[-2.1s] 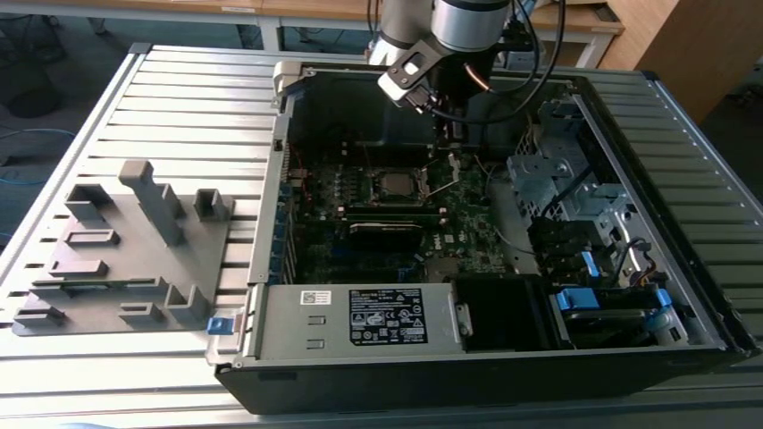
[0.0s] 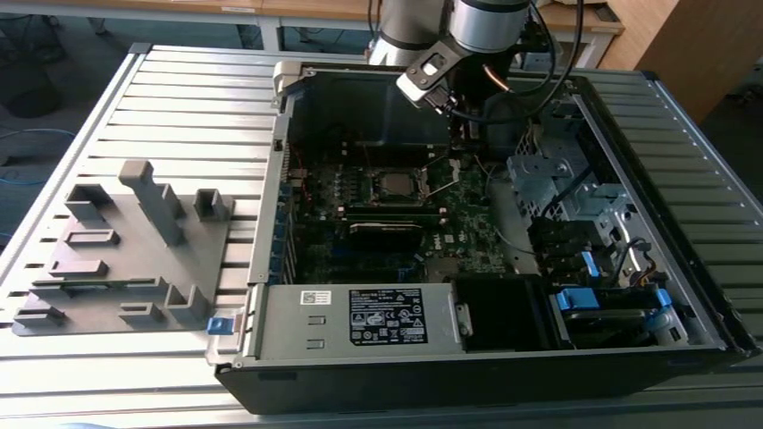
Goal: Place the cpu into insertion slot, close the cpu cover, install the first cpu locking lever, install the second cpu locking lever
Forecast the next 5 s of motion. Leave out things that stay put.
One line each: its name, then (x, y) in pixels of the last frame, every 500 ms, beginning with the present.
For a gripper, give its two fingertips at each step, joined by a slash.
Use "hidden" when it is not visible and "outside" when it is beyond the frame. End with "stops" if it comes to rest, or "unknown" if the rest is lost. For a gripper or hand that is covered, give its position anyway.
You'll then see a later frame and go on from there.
gripper: (457, 158)/(457, 158) (461, 158)/(461, 157) (465, 158)/(465, 157) (469, 157)/(469, 157) (473, 157)/(473, 157) (476, 158)/(476, 157) (476, 159)/(476, 159) stops

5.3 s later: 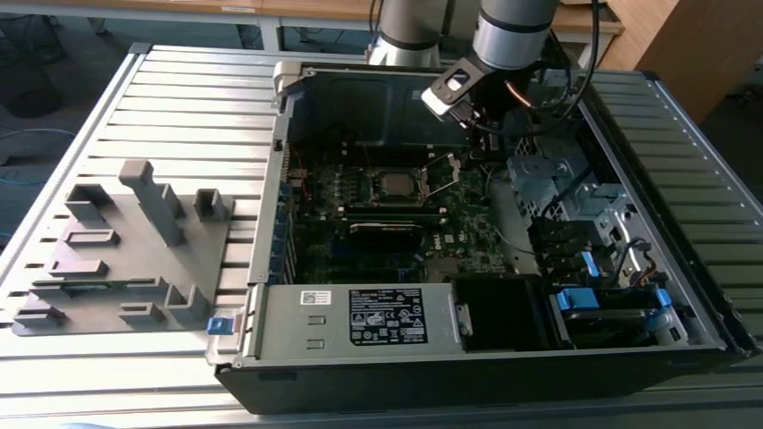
metal cpu socket cover: (441, 174) (441, 174) (441, 174) (441, 174) (438, 172) (434, 170) (427, 169) (419, 170) (403, 181) (397, 185) (397, 185)
gripper: (474, 165)/(474, 165) (474, 166)/(474, 165) (474, 166)/(474, 166) (471, 167)/(471, 166) (465, 167)/(465, 166) (455, 167)/(455, 167) (444, 167)/(444, 167) (438, 167)/(438, 167) (433, 168)/(433, 167) stops

